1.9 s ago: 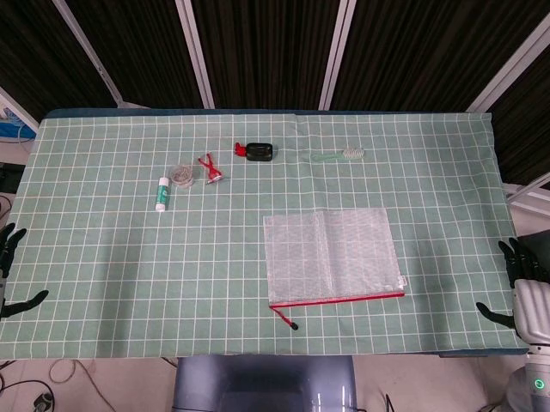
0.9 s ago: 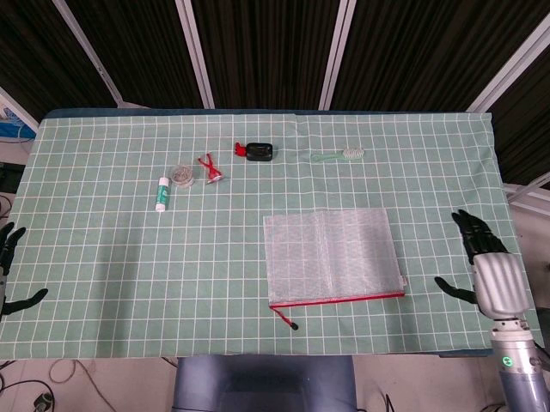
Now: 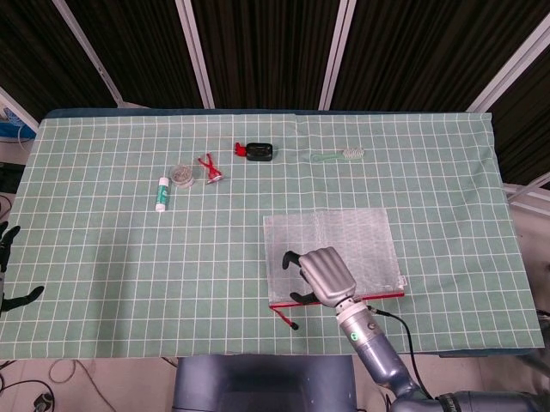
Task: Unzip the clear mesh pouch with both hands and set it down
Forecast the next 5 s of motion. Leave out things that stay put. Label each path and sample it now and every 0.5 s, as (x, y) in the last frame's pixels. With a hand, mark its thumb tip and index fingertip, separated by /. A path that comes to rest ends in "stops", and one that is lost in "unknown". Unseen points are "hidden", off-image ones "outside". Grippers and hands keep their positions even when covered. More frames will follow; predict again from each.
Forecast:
left hand: (43, 288)/(20, 227) (45, 288)/(22, 227) (46, 288)/(23, 227) (47, 288)/(25, 227) (45, 287)/(21, 226) (45, 287)/(21, 226) (45, 287)/(21, 226) (45, 287)/(21, 226) (45, 287)/(20, 226) (45, 287)/(20, 226) (54, 279)/(34, 217)
right hand: (291, 294)/(284, 268) (273, 315)/(268, 289) (271, 323)/(267, 297) (278, 324)/(278, 302) (280, 324)/(281, 305) (282, 321)/(285, 307) (285, 318)/(287, 308) (288, 317)/(289, 310) (291, 316)/(292, 310) (293, 311)/(293, 305) (292, 282)/(292, 276)

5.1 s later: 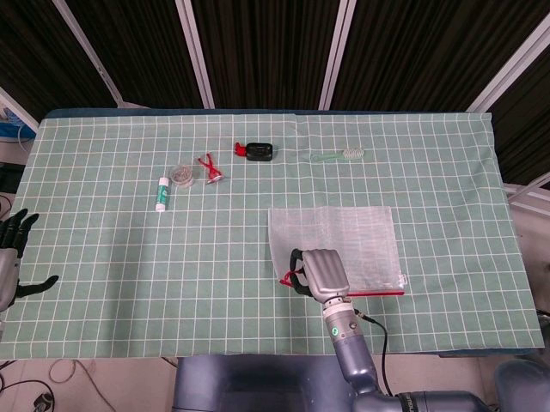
clear mesh pouch with red zipper: (336, 250) (333, 243) (328, 243) (329, 243) (329, 244) (329, 244) (330, 244) (330, 244) (328, 241) (325, 237) (316, 227)
left hand: (57, 277)/(38, 215) (116, 242)/(119, 196) (207, 234)/(218, 205) (252, 247)/(262, 227) (267, 251)/(276, 238) (278, 252)/(286, 240) (282, 250)/(285, 245) (282, 248)/(284, 244) (286, 237)/(289, 232) (292, 227)/(294, 222) (280, 211)/(283, 206)
right hand: (292, 275)/(292, 270) (280, 253)/(281, 248) (279, 250)/(280, 245) (284, 248)/(284, 243) (289, 247)/(289, 242) (292, 248)/(292, 243) (294, 248)/(294, 243) (300, 249)/(301, 244) (315, 250)/(315, 245) (323, 247)/(323, 242) (340, 242)/(341, 237)

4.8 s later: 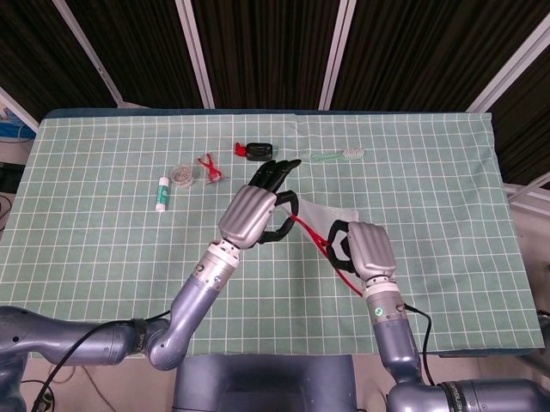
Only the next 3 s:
clear mesh pouch with red zipper: (322, 233) (307, 217) (288, 204) (290, 213) (294, 247) (297, 275) (297, 275)
left hand: (292, 220)/(295, 215) (263, 197)/(266, 192) (211, 183)/(213, 178) (202, 193)/(200, 176) (151, 226)/(148, 185) (95, 260)/(87, 199) (33, 293)/(14, 229)
right hand: (328, 246)/(329, 241) (358, 236)/(359, 231) (390, 227)/(391, 223) (400, 227)/(401, 222) (413, 249)/(425, 211) (433, 274)/(454, 210) (473, 304)/(494, 241)

